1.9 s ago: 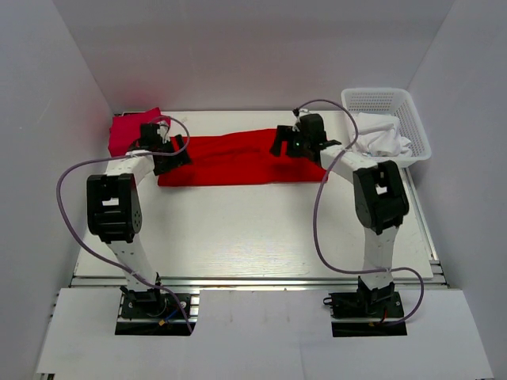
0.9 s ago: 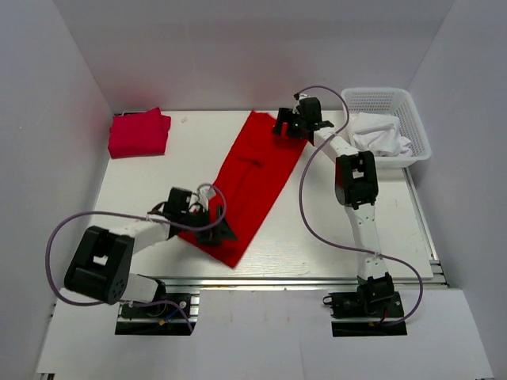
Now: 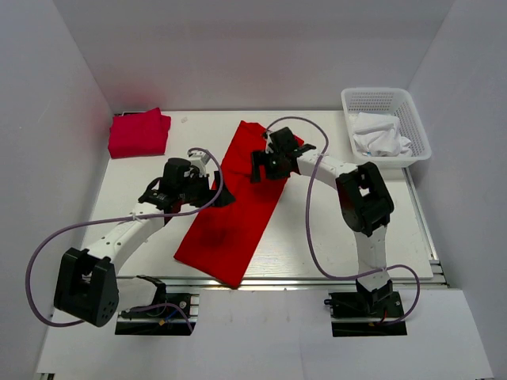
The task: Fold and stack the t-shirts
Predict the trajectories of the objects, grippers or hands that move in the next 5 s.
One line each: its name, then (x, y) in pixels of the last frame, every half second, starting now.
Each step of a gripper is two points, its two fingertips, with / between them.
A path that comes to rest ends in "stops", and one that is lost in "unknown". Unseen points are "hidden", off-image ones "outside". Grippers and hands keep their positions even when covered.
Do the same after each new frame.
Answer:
red t-shirt: (240, 203) (251, 187) (269, 175) (274, 172) (274, 172) (274, 172) (271, 182) (272, 173) (272, 164) (272, 158) (272, 156)
robot's left gripper: (215, 199)/(235, 199) (213, 197)/(233, 198) (219, 210)/(238, 211) (233, 225)/(247, 228) (241, 234)/(246, 235) (245, 236)/(245, 236) (238, 251)/(238, 251) (246, 226)/(246, 226) (249, 177)/(249, 177) (244, 157)/(244, 157) (244, 155)/(244, 155)
robot's right gripper: (252, 181)/(271, 178) (265, 154)/(283, 157) (279, 139)/(298, 139) (293, 212)/(313, 215) (293, 236)/(311, 240) (301, 238)/(301, 238) (300, 249)/(300, 249) (302, 225)/(302, 225) (304, 189)/(304, 189) (305, 164)/(305, 164) (303, 156)/(303, 156)

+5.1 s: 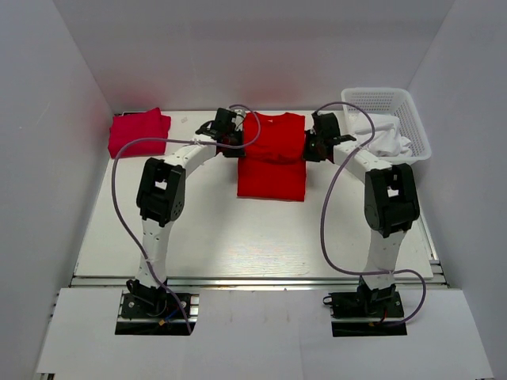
red t-shirt: (272, 156) (272, 156) (272, 156) (272, 156) (272, 156) (272, 156) (272, 156) (269, 165) (263, 181) (261, 184) (260, 180)
robot's left gripper: (244, 156)/(244, 156) (225, 134)/(246, 134) (216, 183)/(236, 182) (210, 202)/(231, 200) (209, 198)/(230, 197) (228, 188)/(245, 188) (242, 192)/(243, 192) (242, 198)/(242, 198) (243, 196)/(243, 196) (236, 186)/(236, 186) (227, 169)/(227, 169)
robot's right gripper: (303, 158)/(303, 158) (292, 137)/(310, 140) (270, 164)/(286, 162) (252, 159)/(267, 156) (265, 154)/(283, 153) (296, 190)/(316, 193) (298, 196)/(308, 198) (300, 203)/(300, 203) (309, 200)/(309, 200) (305, 176)/(305, 176) (296, 151)/(296, 151)

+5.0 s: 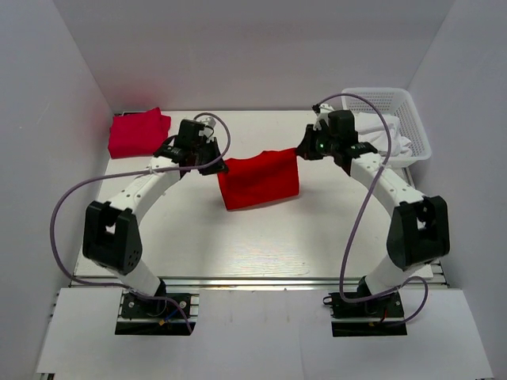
red t-shirt: (260, 180) (257, 174) (253, 168) (252, 168) (252, 168) (253, 168) (255, 166) (227, 137) (190, 133) (164, 131) (149, 127)
robot's left gripper: (227, 169)/(227, 169) (221, 159)/(221, 159) (211, 159)/(222, 154) (210, 150)/(229, 144) (213, 162)/(232, 158) (219, 170)/(234, 168) (232, 167)/(232, 167) (221, 125)/(221, 125) (178, 117)/(178, 117) (149, 114)/(149, 114) (126, 106)/(126, 106)
robot's right gripper: (296, 151)/(296, 151) (287, 139)/(287, 139) (278, 138)/(281, 137) (273, 141)/(290, 140) (274, 147)/(291, 146) (276, 151)/(293, 150) (281, 163)/(299, 162) (285, 160)/(303, 159) (286, 160)/(305, 159) (287, 159)/(306, 159) (284, 155)/(303, 156)

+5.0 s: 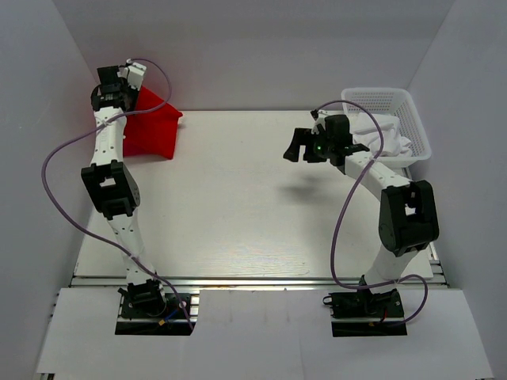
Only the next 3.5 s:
red t-shirt: (149, 127) (148, 132) (148, 133) (148, 133) (143, 136) stops
robot's left gripper: (128, 106)/(128, 106) (120, 119)/(120, 119) (97, 120)/(121, 123) (112, 109)/(136, 108) (113, 138)/(132, 130) (118, 136)/(134, 126) (129, 128)/(146, 121) (190, 147)/(211, 148)
robot's right gripper: (285, 155)/(303, 155) (283, 154)/(301, 154) (279, 154)/(297, 155) (278, 157)/(295, 157) (276, 157)/(293, 157) (276, 159)/(294, 159) (274, 163)/(291, 159) (285, 182)/(302, 178)

